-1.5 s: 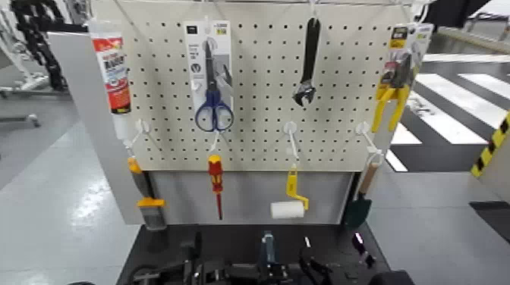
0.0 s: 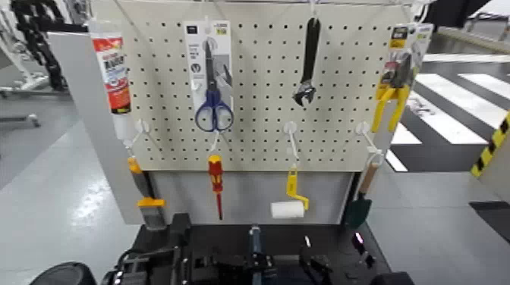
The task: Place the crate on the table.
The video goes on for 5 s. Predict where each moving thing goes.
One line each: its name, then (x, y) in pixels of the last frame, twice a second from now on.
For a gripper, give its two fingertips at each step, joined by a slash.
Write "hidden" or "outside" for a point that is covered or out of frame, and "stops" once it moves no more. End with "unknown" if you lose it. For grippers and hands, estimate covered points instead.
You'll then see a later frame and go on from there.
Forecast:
dark blue crate with handle: (257, 283) (249, 280) (244, 276) (242, 273) (242, 268) (242, 268) (243, 269) (244, 271) stops
robot's left gripper: (271, 267)/(271, 264) (261, 255)/(261, 252) (257, 247)/(257, 244) (256, 242)/(256, 239) (256, 236)/(256, 234) (255, 236)/(255, 233) (255, 236)/(255, 234) (257, 239)/(257, 236) (257, 241)/(257, 239) (256, 243)/(256, 235) (249, 246)/(250, 220)

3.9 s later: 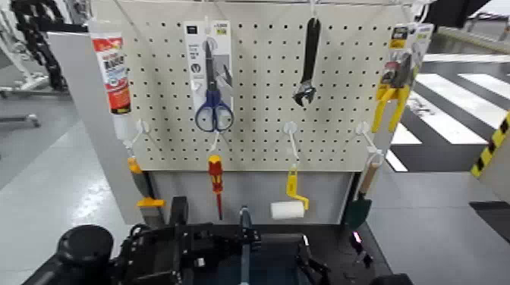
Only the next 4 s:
robot's left gripper: (257, 240)/(257, 238) (257, 243)/(257, 238) (252, 246)/(252, 223) (239, 244)/(246, 219) (222, 233)/(243, 219) (184, 227)/(216, 222) (154, 231)/(196, 233) (137, 245)/(186, 249) (122, 253)/(176, 255)

